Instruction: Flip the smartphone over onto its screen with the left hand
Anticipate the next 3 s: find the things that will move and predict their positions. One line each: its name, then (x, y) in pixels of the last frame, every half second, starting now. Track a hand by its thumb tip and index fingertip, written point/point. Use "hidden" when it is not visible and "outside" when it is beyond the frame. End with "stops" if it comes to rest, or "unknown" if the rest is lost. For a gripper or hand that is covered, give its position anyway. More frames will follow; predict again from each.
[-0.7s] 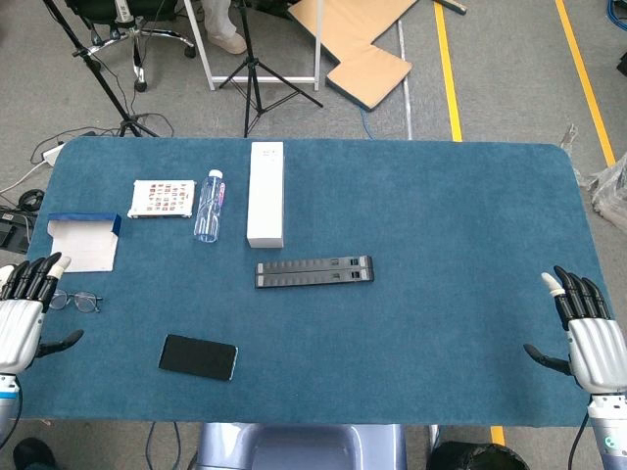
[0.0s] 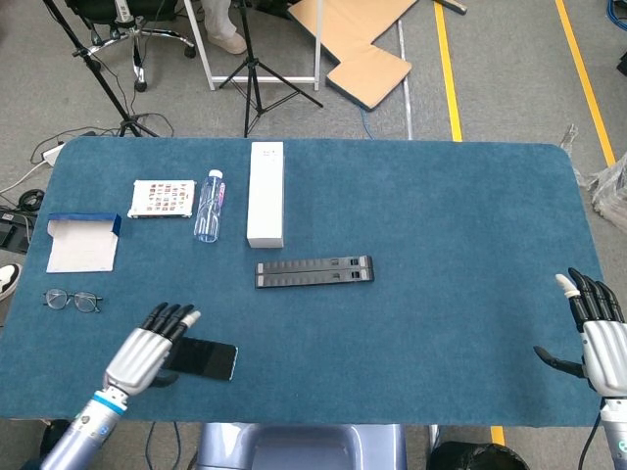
smartphone with light blue back: (198, 357) (198, 357) (198, 357) (201, 350) (197, 343) (199, 323) (203, 311)
left robot hand: (177, 377)/(199, 313) (190, 382)/(213, 324) (194, 379)/(216, 323) (195, 369)/(216, 331) (194, 354)/(211, 336) (200, 321)/(214, 292) (173, 305)/(179, 247)

